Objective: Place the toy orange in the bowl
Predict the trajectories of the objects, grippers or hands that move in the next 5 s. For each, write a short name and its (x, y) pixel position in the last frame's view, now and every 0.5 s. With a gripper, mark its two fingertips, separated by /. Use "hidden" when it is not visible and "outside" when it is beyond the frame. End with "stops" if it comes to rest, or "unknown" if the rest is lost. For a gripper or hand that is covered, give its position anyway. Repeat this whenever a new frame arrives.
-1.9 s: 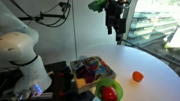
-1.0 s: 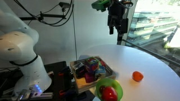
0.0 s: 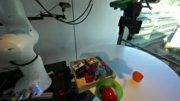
gripper: (128, 40)/(120, 35) (133, 46)/(125, 41) (137, 54)/(130, 48) (140, 61)/(133, 54) (143, 69)/(136, 62) (145, 74)/(138, 67) (145, 74)/(138, 66) (143, 74)/(136, 66) (144, 76)/(137, 69) (144, 78)/(138, 70) (144, 79)/(138, 71)

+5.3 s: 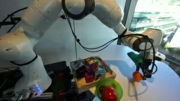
toy orange: (138, 76) (138, 76) (138, 77) (139, 74) (138, 71) (133, 72) (128, 73) (122, 75) (116, 77) (110, 80) (108, 82)
gripper: (144, 80)/(138, 72) (143, 80)/(137, 72) (142, 80)/(137, 74) (142, 77)/(137, 71) (143, 74)/(137, 68) (137, 74)/(131, 68) (132, 76)/(124, 70) (128, 78)/(119, 71) (120, 82)/(111, 74) (115, 85)/(105, 78) (112, 86)/(103, 79)

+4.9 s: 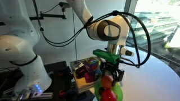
gripper: (113, 86)/(103, 79) (114, 86)/(104, 79) (115, 83)/(104, 76) (116, 81)/(105, 73) (118, 81)/(107, 73) (119, 84)/(108, 75) (119, 87)/(108, 76) (117, 83)/(106, 73) (117, 81)/(105, 73) (122, 83)/(108, 76) (126, 86)/(110, 79)

